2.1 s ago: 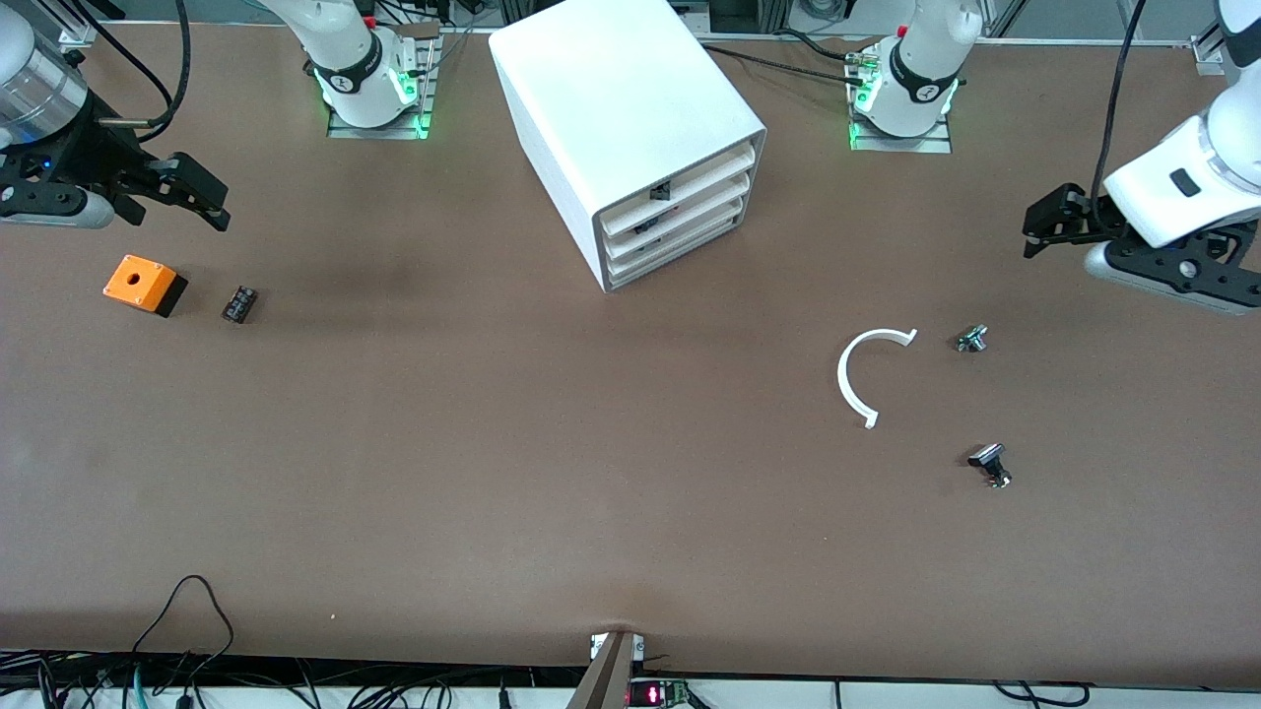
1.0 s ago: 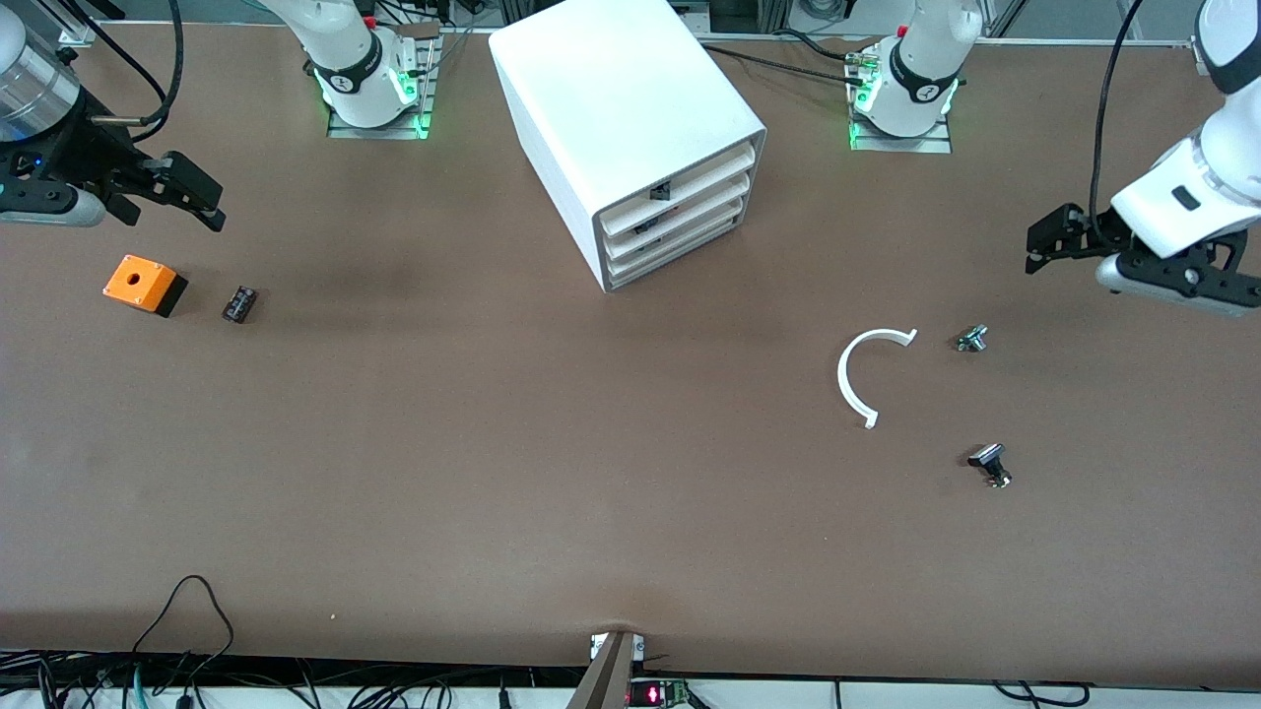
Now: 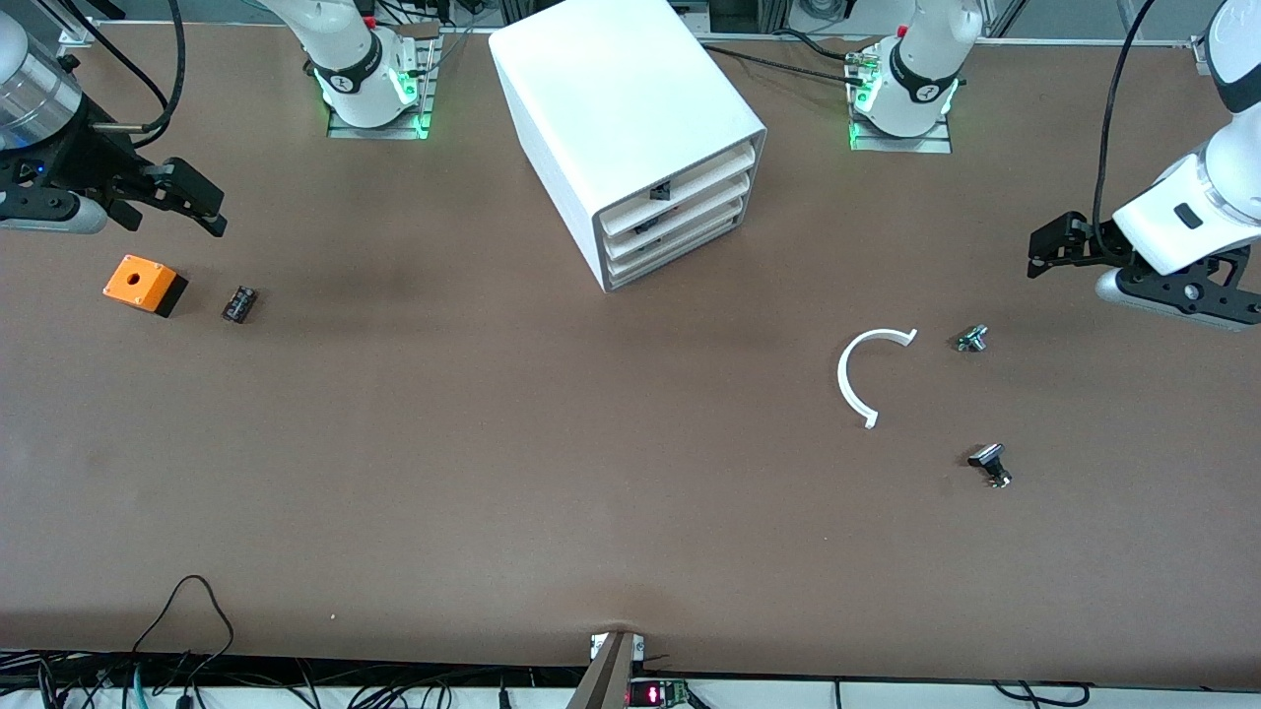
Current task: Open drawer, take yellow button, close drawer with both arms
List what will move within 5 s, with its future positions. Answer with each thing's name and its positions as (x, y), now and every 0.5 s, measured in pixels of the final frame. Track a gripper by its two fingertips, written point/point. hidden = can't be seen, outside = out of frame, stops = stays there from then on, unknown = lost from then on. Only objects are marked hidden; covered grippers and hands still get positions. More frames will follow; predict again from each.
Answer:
white drawer: (650, 142) (650, 142) (650, 142) (650, 142) (650, 142) (650, 142) (683, 190) (704, 222) stops
yellow-capped push button: hidden hidden hidden hidden hidden hidden (699, 223) (719, 250) stops
robot's left gripper: (1030, 272)/(1108, 291) (910, 249)/(963, 275) (792, 222)/(810, 261) (740, 191)/(742, 223) (705, 173)/(705, 200) (698, 177)/(698, 184) (726, 220)/(727, 226) (756, 261)/(758, 277) (804, 266)/(830, 303) (880, 298)/(935, 324) (966, 296)/(1025, 317)
robot's right gripper: (141, 225)/(218, 231) (150, 232)/(226, 237) (204, 248)/(276, 252) (267, 259)/(334, 264) (312, 263)/(378, 270) (359, 265)/(425, 274) (400, 270)/(466, 282) (439, 281)/(506, 291) (531, 291)/(598, 300) (623, 265)/(693, 268) (677, 258)/(742, 261)

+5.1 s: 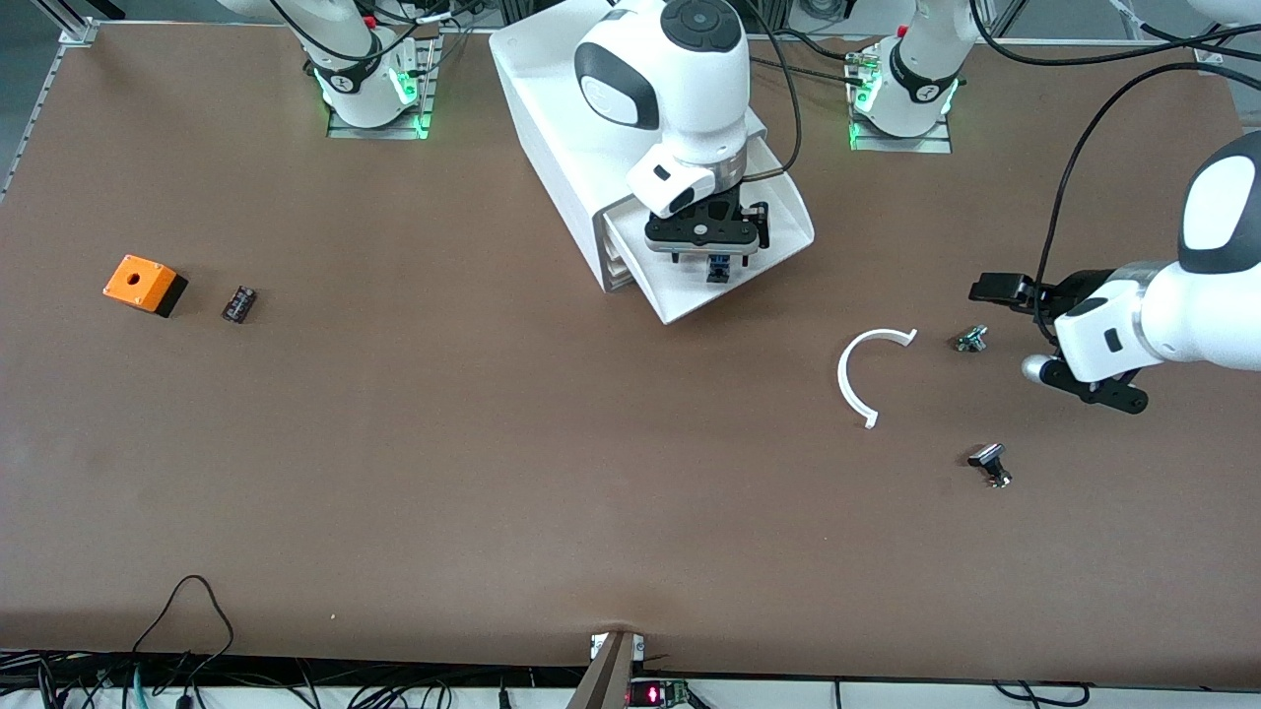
white drawer: (705, 225) (705, 225) (705, 225) (705, 225) (705, 225) (705, 225) (692, 205) (665, 165) (650, 142) stops
yellow-capped push button: (719, 252) (719, 252) (716, 253) (706, 269) (639, 309) hidden hidden hidden hidden hidden hidden
robot's left gripper: (973, 292)/(1033, 314) (970, 292)/(1032, 315) (971, 293)/(1034, 316) (966, 308)/(1030, 320) (872, 364)/(931, 353) (767, 339)/(817, 323) (716, 271)/(765, 258) (686, 238)/(734, 227) (672, 219)/(721, 207) (675, 210)/(727, 197) (687, 235)/(745, 222)
robot's right gripper: (679, 259)/(742, 262) (690, 247)/(745, 250) (704, 254)/(726, 255) (704, 261)/(725, 263) (640, 300)/(664, 303) (513, 351)/(538, 352) (439, 383)/(463, 384) (378, 421)/(401, 420) (321, 426)/(342, 424) (298, 414)/(318, 413) (296, 417)/(315, 416)

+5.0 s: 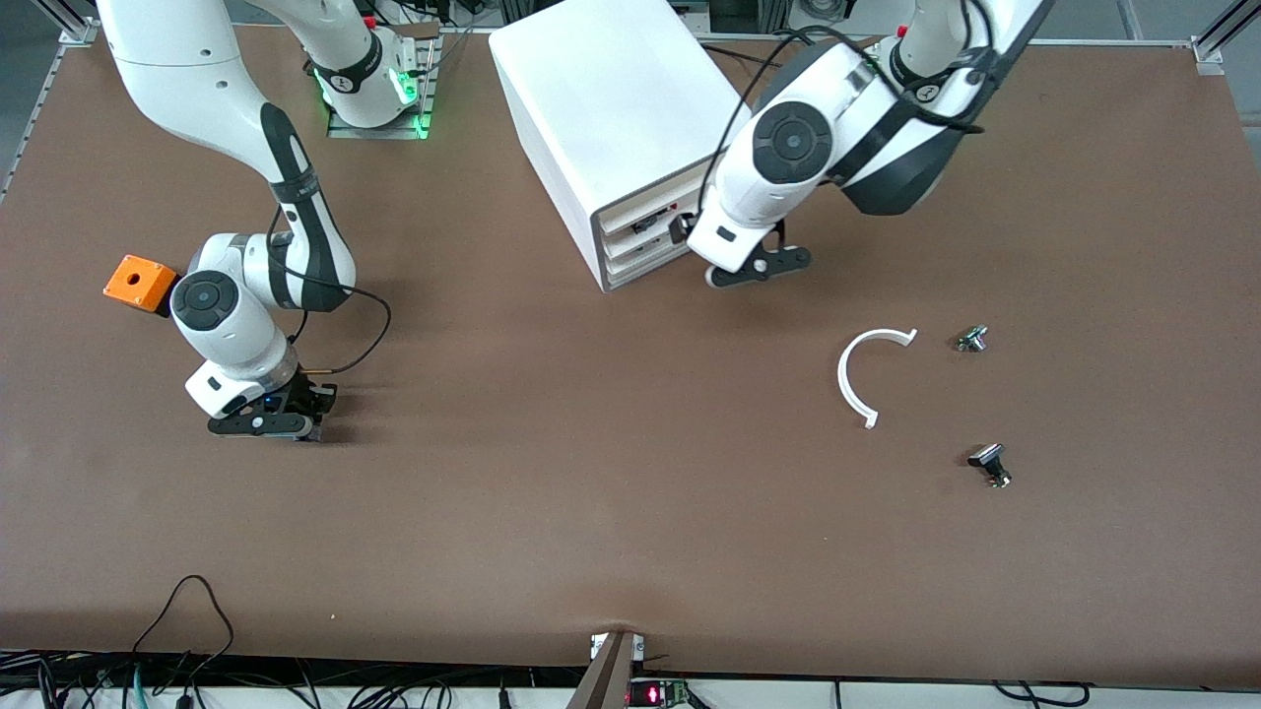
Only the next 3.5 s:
robot's left gripper: (687, 235)/(745, 222) (801, 276)/(868, 270) (926, 283)/(1005, 291) (995, 278)/(1076, 288) (1006, 268)/(1085, 275) stops
robot's right gripper: (296, 417)/(315, 416) (290, 422)/(330, 422) (263, 415)/(324, 416) (227, 374)/(294, 371) (191, 315)/(262, 316) (156, 291)/(234, 291) (130, 259)/(210, 264) (138, 257)/(218, 262)

